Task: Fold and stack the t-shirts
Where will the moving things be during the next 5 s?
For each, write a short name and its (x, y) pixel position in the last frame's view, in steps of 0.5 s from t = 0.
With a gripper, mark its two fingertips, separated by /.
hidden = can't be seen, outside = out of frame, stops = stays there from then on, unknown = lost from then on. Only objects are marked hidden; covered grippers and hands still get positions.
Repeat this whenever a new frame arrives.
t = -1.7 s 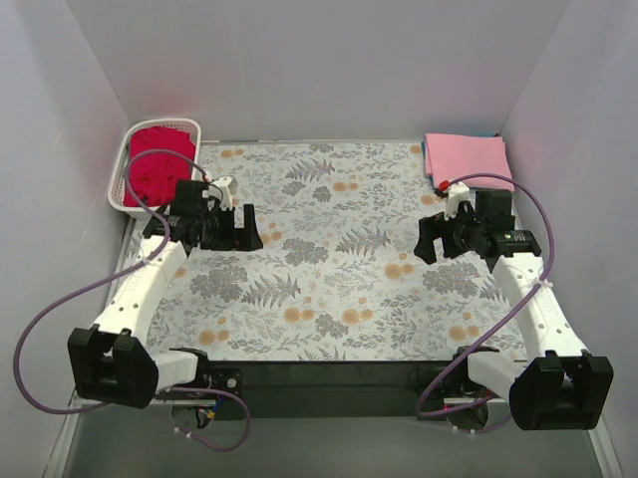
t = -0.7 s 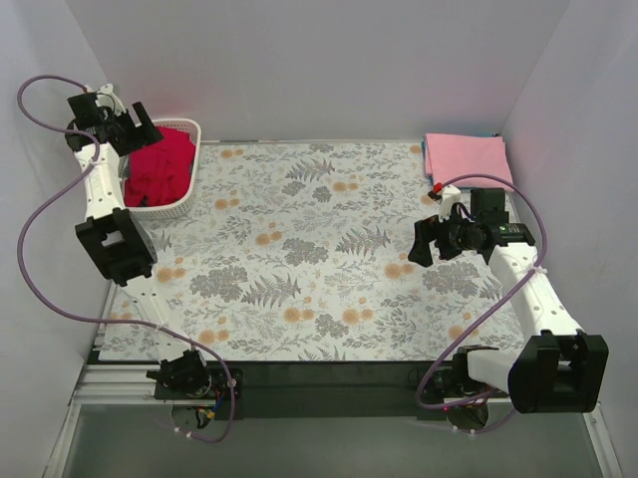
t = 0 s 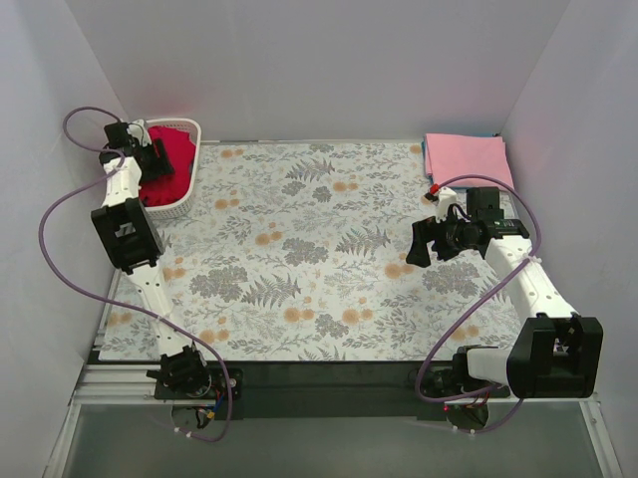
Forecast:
red t-shirt: (158, 166) (155, 152) (151, 138) (182, 114) (252, 181) (318, 244) (318, 244) (318, 244) (317, 244) stops
robot's left gripper: (156, 177)/(173, 172) (162, 171)/(165, 170) (135, 87)/(138, 86) (188, 33)/(191, 33) (215, 30)/(217, 32) (220, 208)/(235, 198) (276, 260)/(290, 279) (305, 263)/(311, 293) (303, 270)/(305, 276) (256, 234)/(258, 236) (226, 226)/(236, 233)
robot's right gripper: (407, 259)/(431, 249) (407, 259)/(431, 249) (408, 257)/(432, 246) (409, 256)/(433, 245) (412, 254)/(437, 243) (415, 257)/(439, 244) (397, 281)/(412, 269) (385, 280)/(398, 268) (392, 265)/(392, 265) (419, 251)/(419, 251) (419, 266)/(419, 266)

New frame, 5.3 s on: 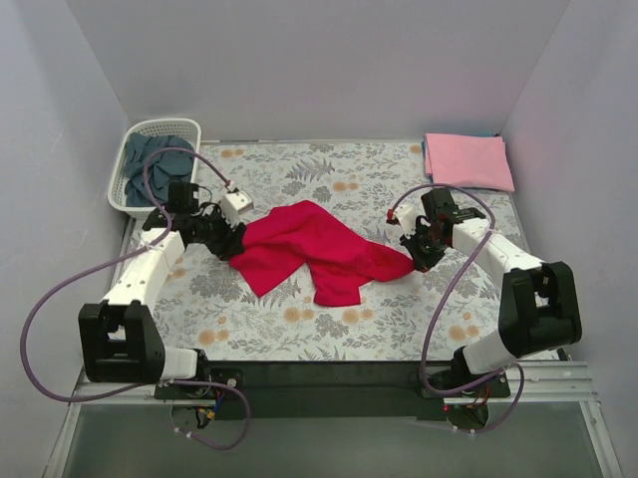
red t-shirt: (312, 249) (318, 249) (326, 251) (340, 260) (325, 256) (313, 255) stops
robot's left gripper: (236, 239)/(245, 251) (260, 282)/(268, 298) (258, 294)/(259, 296) (224, 223)/(226, 226) (207, 203)/(209, 204) (197, 208)/(199, 209) stops
robot's right gripper: (417, 267)/(417, 267) (421, 247)/(421, 247) (434, 243)/(434, 243) (467, 240)/(467, 240) (443, 233)/(443, 233) (411, 279)/(418, 271) (409, 272)/(411, 268) (410, 282)/(413, 276) (406, 289)/(409, 282) (407, 285)/(410, 279) (410, 275)/(410, 275)

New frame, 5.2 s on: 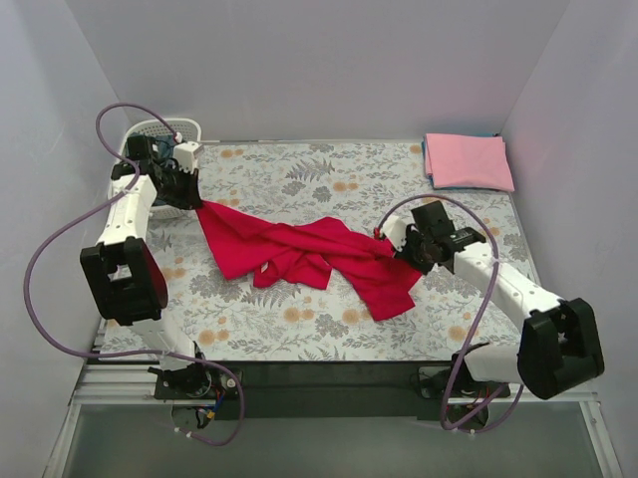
red t-shirt: (310, 254) (319, 243) (326, 231) (317, 216) (311, 193) (304, 170) (300, 171) (301, 169) (303, 167) (300, 145) (305, 145)
robot's left gripper: (200, 205)/(203, 205) (184, 182)/(187, 183) (154, 159)/(158, 161) (175, 87)/(178, 87) outside (185, 155)/(187, 156) (111, 65)/(117, 66) (50, 54)/(58, 56) (136, 43)/(140, 44) outside (196, 174)/(199, 175)
robot's right gripper: (413, 263)/(413, 263) (458, 214)/(458, 214) (498, 170)/(498, 170) (455, 101)/(455, 101) outside (439, 127)/(439, 127) (508, 70)/(508, 70) (593, 57)/(593, 57) (466, 50)/(466, 50) outside (420, 155)/(420, 155)

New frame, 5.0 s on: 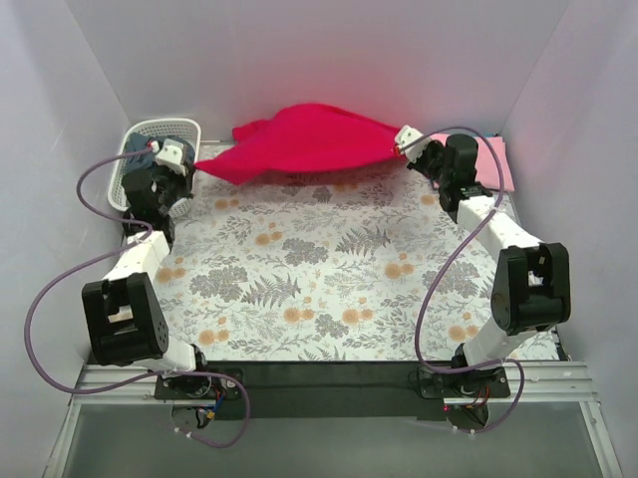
red t-shirt: (304, 142) (316, 181) (320, 210) (322, 228) (321, 222) (321, 216) (323, 214) stops
robot's left gripper: (193, 164)/(195, 165) (206, 211)/(208, 213) (211, 296)/(212, 298) (207, 311)/(208, 313) (202, 276)/(204, 278) (212, 227)/(213, 229) (226, 205)/(227, 207) (229, 195)/(231, 197) (230, 193)/(231, 194) stops
robot's right gripper: (421, 146)/(421, 146) (429, 189)/(429, 189) (438, 266)/(438, 266) (446, 287)/(446, 287) (447, 290)/(447, 290) (442, 256)/(442, 256) (442, 249)/(442, 249) (442, 242)/(442, 242) stops

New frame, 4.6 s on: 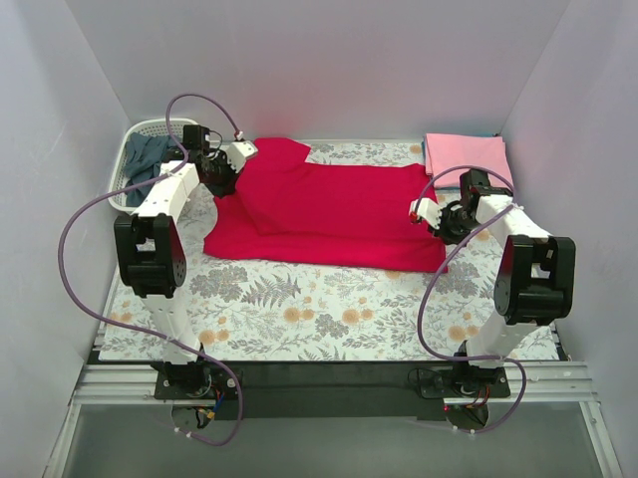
red t-shirt: (324, 209) (324, 209) (324, 209) (324, 209) (324, 209) (325, 213) (324, 224) stops
robot's left gripper: (233, 191)/(234, 193) (233, 188)/(234, 189) (231, 182)/(238, 188) (204, 231)/(221, 237) (207, 236)/(225, 241) (213, 260)/(215, 261) (200, 250)/(213, 255) (219, 212)/(232, 217) stops
robot's right gripper: (446, 243)/(446, 243) (446, 243)/(446, 243) (447, 245)/(450, 234) (441, 250)/(451, 240) (436, 263)/(448, 257) (442, 266)/(442, 266) (449, 268)/(454, 264) (439, 248)/(443, 243) (442, 258)/(446, 253) (444, 261)/(445, 261) (447, 257)/(447, 257)

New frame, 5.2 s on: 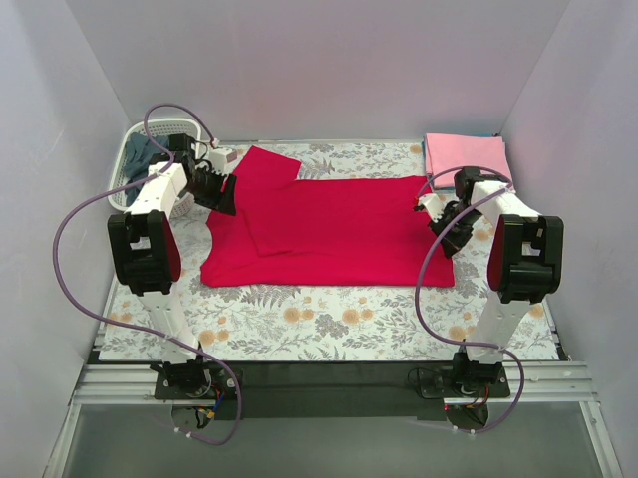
robot's left gripper: (223, 209)/(236, 214) (230, 200)/(243, 205) (239, 205)/(251, 211) (239, 207)/(249, 212) (242, 210)/(244, 211) (231, 192)/(233, 193) (224, 192)/(226, 193) (223, 194)/(225, 195) (209, 206)/(223, 210) (201, 246)/(217, 249) (206, 257)/(221, 258)
robot's right gripper: (447, 256)/(447, 256) (447, 252)/(447, 252) (446, 251)/(446, 251) (446, 251)/(446, 251) (446, 251)/(446, 251) (447, 245)/(447, 245) (446, 241)/(446, 241) (445, 235)/(445, 235) (444, 238)/(451, 230) (442, 265)/(450, 262) (440, 276)/(447, 274)

